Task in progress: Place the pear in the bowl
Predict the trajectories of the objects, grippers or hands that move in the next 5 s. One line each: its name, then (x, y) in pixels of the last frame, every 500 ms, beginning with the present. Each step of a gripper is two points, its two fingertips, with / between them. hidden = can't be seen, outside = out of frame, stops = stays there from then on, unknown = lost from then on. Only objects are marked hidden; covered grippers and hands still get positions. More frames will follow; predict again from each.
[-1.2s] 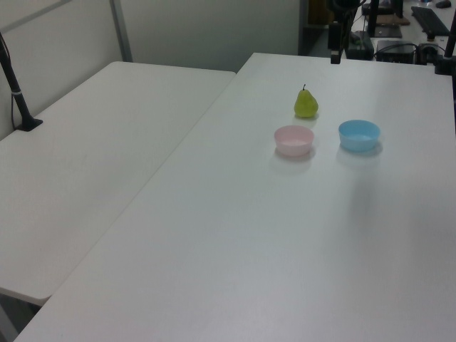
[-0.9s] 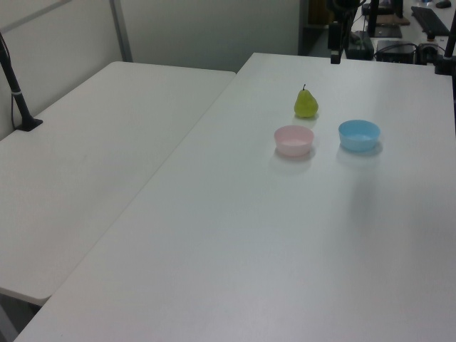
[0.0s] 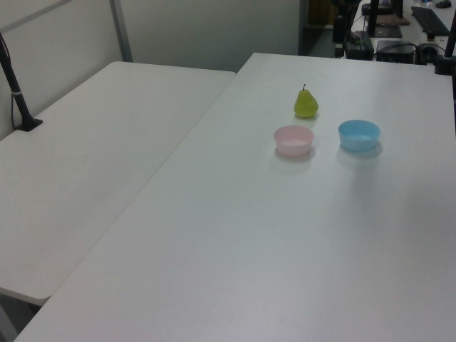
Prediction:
green pear: (306, 105) (306, 105) (306, 105) (306, 105) (306, 105) (305, 101) (308, 88) (310, 79) (303, 93) (298, 114) (294, 127)
gripper: (346, 42)/(339, 56) (334, 45)/(327, 59) (321, 66)/(312, 80) (313, 90)/(305, 105) (308, 98)/(300, 113) (305, 102)/(299, 113) (308, 85)/(302, 96) (311, 74)/(305, 84) (304, 94)/(294, 104) (299, 112)/(289, 122) (293, 126)/(283, 136)

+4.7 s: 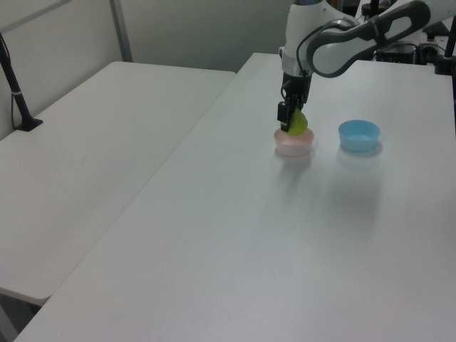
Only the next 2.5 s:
green pear: (295, 122) (293, 132) (293, 135) stops
gripper: (295, 119)/(285, 130) (293, 130)/(283, 141) (295, 131)/(282, 145) (295, 106)/(280, 120) (313, 66)/(298, 80) (337, 52)/(325, 67)

